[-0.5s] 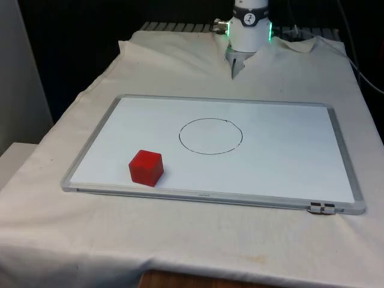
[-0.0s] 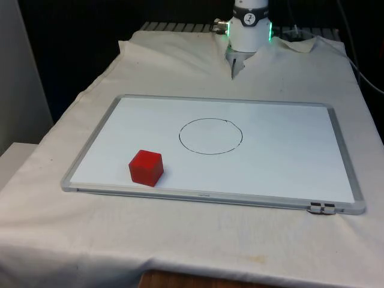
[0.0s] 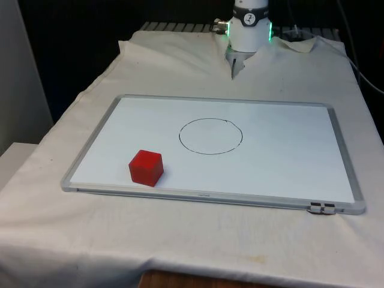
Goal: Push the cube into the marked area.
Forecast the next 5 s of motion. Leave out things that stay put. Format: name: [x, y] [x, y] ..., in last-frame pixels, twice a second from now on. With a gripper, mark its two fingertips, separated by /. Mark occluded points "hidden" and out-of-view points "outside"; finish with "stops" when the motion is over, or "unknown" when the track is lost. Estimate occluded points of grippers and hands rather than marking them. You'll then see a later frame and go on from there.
black gripper: outside outside [207, 24]/[211, 24] [201, 45]/[206, 45] [177, 75]/[181, 75] [167, 94]/[171, 94] [160, 112]/[164, 112] [142, 134]/[146, 134] [131, 158]/[135, 158] [126, 164]/[130, 164] [120, 165]/[125, 165]

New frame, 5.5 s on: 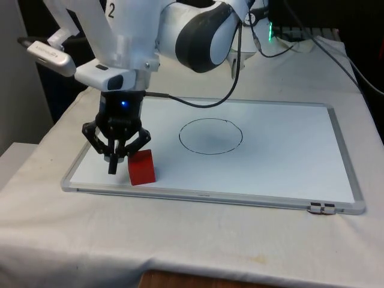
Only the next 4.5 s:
red cube: [141, 167] [143, 167] [153, 163] [165, 158] [175, 153] [184, 145] [194, 136] [209, 131] [217, 128] [217, 128]
black gripper: [110, 173]/[114, 173] [124, 174]/[128, 175] [135, 170]/[139, 170] [149, 166]/[153, 166] [161, 163]/[165, 162] [172, 154]/[175, 153] [181, 142]/[184, 140] [196, 135]/[199, 133] [202, 128]/[205, 126] [187, 121]/[190, 118]

